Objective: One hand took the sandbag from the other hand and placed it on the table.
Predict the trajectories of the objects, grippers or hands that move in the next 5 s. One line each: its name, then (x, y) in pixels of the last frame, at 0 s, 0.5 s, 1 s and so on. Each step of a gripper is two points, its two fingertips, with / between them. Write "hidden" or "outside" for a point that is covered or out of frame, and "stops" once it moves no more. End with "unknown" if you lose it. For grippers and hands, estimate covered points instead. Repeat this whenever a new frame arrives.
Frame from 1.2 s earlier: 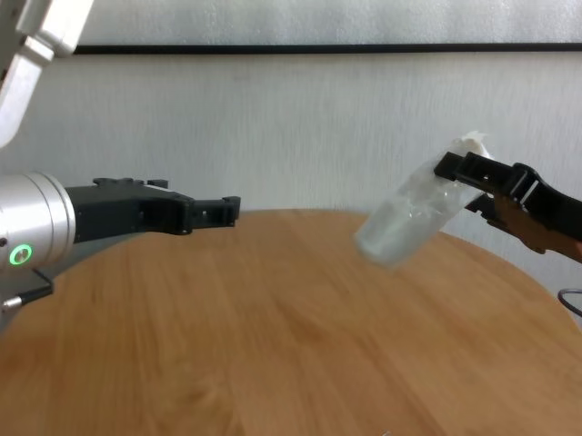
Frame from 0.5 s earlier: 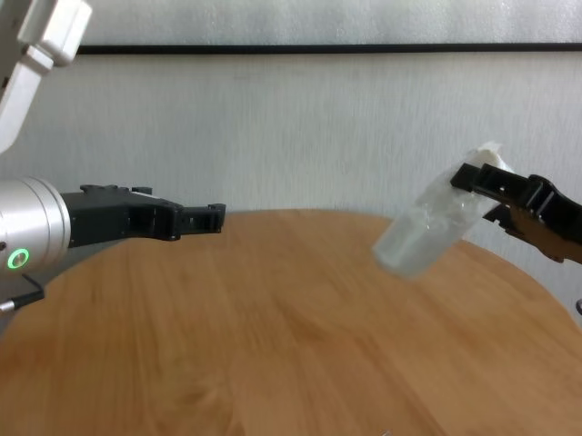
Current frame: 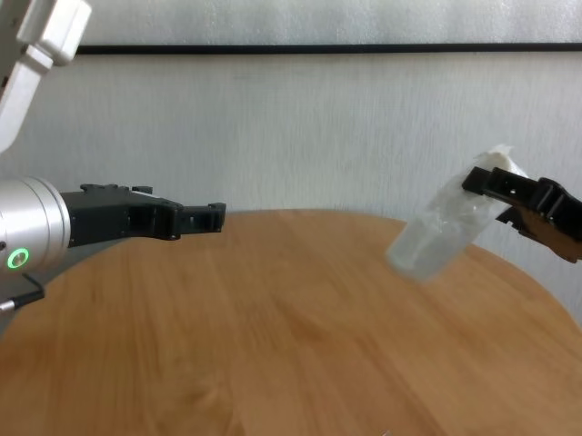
white plastic-wrapped sandbag: (455, 215) (471, 215) (493, 224) (506, 238) (513, 254) (519, 270) (521, 281) (518, 286) (513, 293) (511, 294) (504, 299)
robot's right gripper: (466, 173)/(483, 197) (483, 175)/(502, 199) (502, 185)/(522, 207) (513, 199)/(535, 219) (514, 219)/(539, 235) (515, 236)/(542, 250) (514, 245)/(541, 257) (510, 251)/(538, 262) (504, 257)/(532, 266) (500, 257)/(533, 268) (494, 254)/(540, 269)

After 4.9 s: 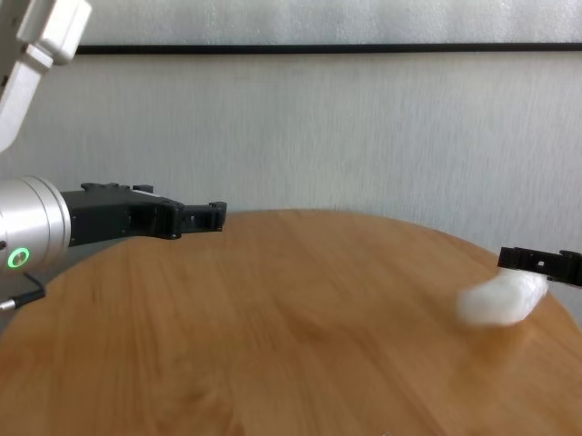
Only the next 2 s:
white plastic-wrapped sandbag: (505, 298) (502, 302) (499, 305) (496, 309) (496, 309)
robot's right gripper: (495, 254)/(539, 269) (492, 253)/(544, 270) (485, 246)/(536, 263) (438, 218)/(487, 232) (360, 201)/(409, 214)

